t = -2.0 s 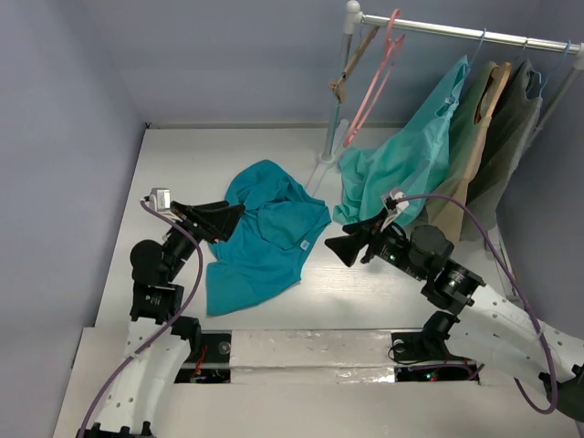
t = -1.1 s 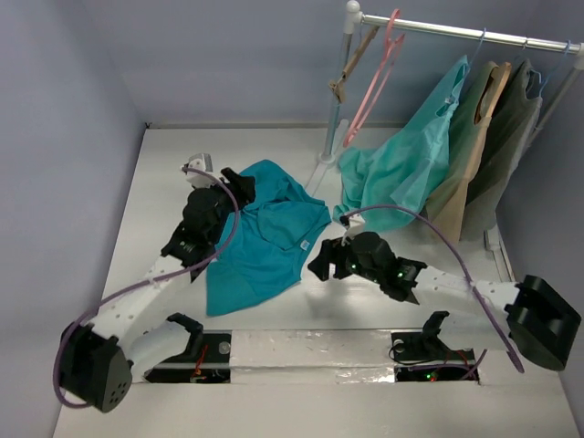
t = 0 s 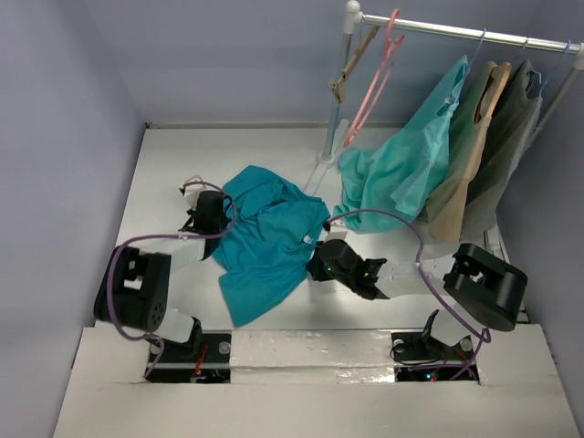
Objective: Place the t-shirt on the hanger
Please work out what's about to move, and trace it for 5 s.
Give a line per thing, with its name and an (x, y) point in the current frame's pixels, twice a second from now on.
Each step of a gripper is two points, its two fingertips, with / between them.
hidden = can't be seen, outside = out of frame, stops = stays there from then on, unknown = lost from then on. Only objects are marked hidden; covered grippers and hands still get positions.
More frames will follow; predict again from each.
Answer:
dark teal t-shirt: (269, 242) (275, 250) (279, 255) (279, 256) (278, 256) (279, 255) stops
robot's left gripper: (216, 216)/(218, 215) (226, 224)/(241, 216) (295, 232)/(310, 235) (312, 230)/(322, 233) (307, 225)/(309, 226) (278, 182)/(281, 182) (275, 172)/(298, 171) (320, 221)/(330, 224) (321, 223)/(333, 226) (321, 221)/(327, 223) (321, 219)/(323, 220)
robot's right gripper: (308, 264)/(308, 264) (331, 272)/(331, 272) (334, 274)/(339, 274) (333, 281)/(342, 281) (326, 280)/(330, 280) (330, 282)/(330, 282) (329, 280)/(329, 280) (330, 283)/(335, 282) (332, 283)/(337, 283) stops

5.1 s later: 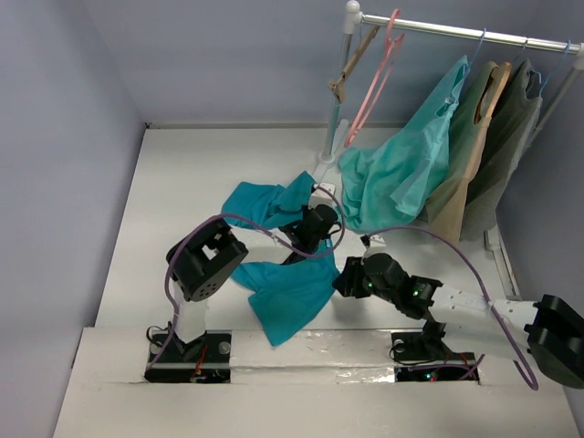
dark teal t-shirt: (283, 253) (283, 253) (283, 253) (283, 254) (283, 254) (283, 254) (283, 254) (283, 254) (283, 253) (281, 250) (282, 241)
pink plastic hanger: (377, 80) (377, 80) (377, 80) (377, 80) (377, 80) (378, 79) (380, 77) (401, 75) (392, 120) (354, 223) (359, 244)
robot's left gripper: (320, 219)/(322, 219) (323, 214)/(325, 215) (323, 214)/(325, 214) (326, 211)/(328, 211) (328, 211)/(331, 211) (328, 213)/(330, 213) (328, 213)/(330, 213) (327, 212)/(329, 213) (321, 207)/(323, 207) (307, 196)/(309, 196) (305, 178)/(307, 178)
robot's right gripper: (333, 283)/(344, 282) (335, 250)/(354, 247) (341, 202)/(363, 199) (367, 102)/(397, 109) (362, 76)/(386, 82) (371, 86)/(376, 88) (382, 86)/(383, 86) (402, 86)/(403, 86) (397, 136)/(398, 136) (366, 235)/(367, 235) (373, 254)/(374, 254)

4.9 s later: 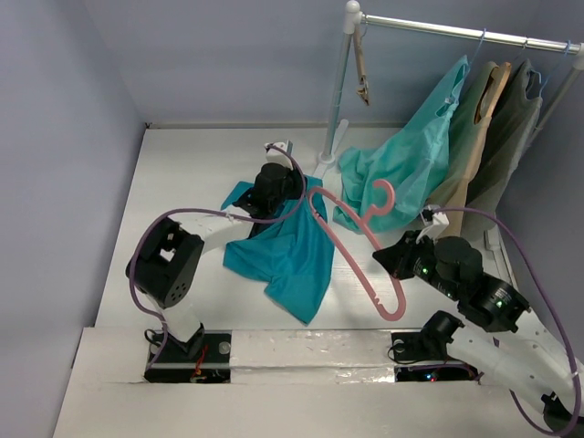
dark teal t-shirt: (282, 241) (282, 241) (275, 235) (273, 221) (272, 212) (271, 193) (274, 172) (272, 173) (272, 177) (271, 177) (265, 179)
pink plastic hanger: (362, 245) (347, 243) (304, 256) (314, 229) (303, 213) (290, 173) (292, 152) (295, 158) (294, 161) (281, 161) (268, 160)
robot's left gripper: (304, 179)/(306, 179) (302, 188)/(303, 188) (288, 176)/(290, 176) (262, 162)/(264, 161) (276, 167)/(278, 166) (289, 161)/(291, 161) (269, 154)/(293, 156) (274, 132)/(297, 125) (283, 135)/(302, 128) (283, 138)/(288, 136) (270, 141)/(274, 140)
robot's right gripper: (373, 253)/(374, 253) (357, 252)/(358, 252) (314, 265)/(314, 265) (331, 242)/(332, 241) (307, 226)/(308, 225) (297, 186)/(297, 186) (301, 175)/(301, 175) (310, 182)/(311, 181) (307, 185)/(307, 185) (292, 195)/(292, 195) (290, 208)/(306, 195)

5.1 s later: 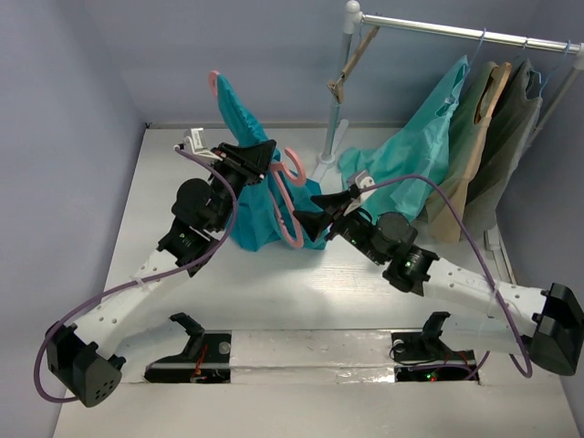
dark teal t-shirt: (264, 179) (264, 180) (264, 181) (262, 178) (258, 174) (259, 183) (269, 219) stops
pink plastic hanger: (266, 160) (263, 161) (265, 161) (263, 157) (259, 149) (256, 150) (260, 186) stops
robot's left gripper: (269, 141)/(272, 140) (265, 142)/(269, 140) (266, 142)/(269, 140) (265, 140)/(269, 138) (258, 123)/(261, 121) (253, 118)/(256, 117) (259, 163)/(261, 162) (259, 162)/(261, 161) (258, 162)/(259, 161) (251, 160)/(254, 159) (258, 160)/(260, 159)
robot's right gripper: (294, 210)/(310, 197) (299, 225)/(311, 216) (302, 225)/(314, 217) (303, 230)/(303, 230) (300, 257)/(300, 257) (309, 269)/(309, 269) (301, 274)/(314, 262) (311, 266)/(327, 252) (302, 270)/(312, 261) (304, 268)/(304, 268) (290, 269)/(299, 260)

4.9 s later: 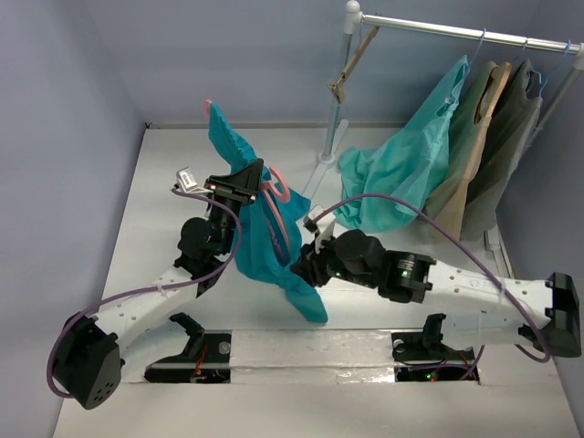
dark teal t-shirt: (266, 219) (266, 220) (267, 221) (265, 223) (264, 225) (265, 228) (280, 241) (291, 247) (304, 247) (307, 254) (307, 253)
pink plastic hanger: (257, 183) (258, 186) (258, 186) (255, 189) (254, 195) (258, 201) (285, 215) (302, 223) (320, 221) (320, 225) (322, 225)
robot's left gripper: (257, 160)/(259, 158) (260, 162)/(261, 161) (261, 163)/(262, 162) (262, 166)/(263, 164) (260, 172)/(261, 170) (249, 174)/(258, 167) (238, 161)/(257, 152) (242, 156)/(244, 155) (235, 154)/(250, 148) (244, 149)/(264, 141) (254, 148)/(258, 146)
robot's right gripper: (291, 267)/(296, 261) (294, 267)/(307, 254) (291, 274)/(299, 265) (288, 253)/(292, 249) (279, 235)/(282, 232) (282, 234)/(283, 233) (311, 248)/(312, 248) (322, 255)/(323, 254) (341, 256)/(341, 255) stops

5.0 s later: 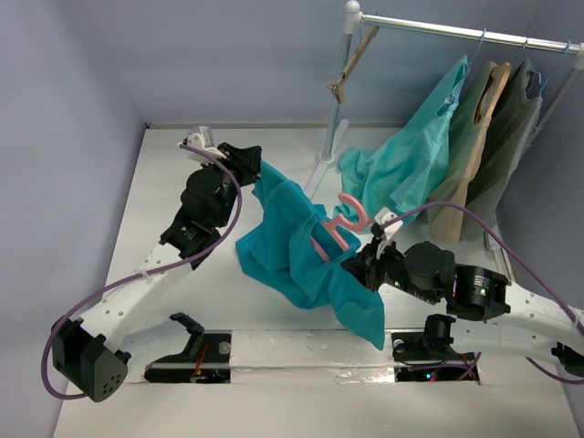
dark teal t-shirt: (307, 253) (306, 245) (316, 245) (332, 236) (351, 208) (371, 159) (375, 151) (375, 137) (372, 138) (374, 147) (372, 146)
pink plastic hanger: (322, 225) (327, 228) (345, 224) (367, 203) (395, 163) (415, 101) (415, 86) (414, 71) (409, 72) (403, 70) (404, 70)
robot's left gripper: (254, 148)/(258, 146) (231, 132)/(233, 131) (230, 145)/(237, 141) (232, 170)/(251, 166) (253, 194)/(280, 195) (241, 195)/(274, 196) (243, 197)/(275, 198) (243, 198)/(276, 198) (243, 198)/(276, 198) (241, 197)/(273, 196) (241, 197)/(270, 196)
robot's right gripper: (341, 261)/(342, 260) (349, 263)/(350, 262) (364, 262)/(364, 261) (381, 241)/(382, 241) (394, 195)/(395, 195) (407, 130)/(409, 131) (415, 108)/(416, 108) (410, 92)/(411, 92) (406, 93)/(411, 93) (417, 117)/(452, 125) (425, 195)/(453, 189)

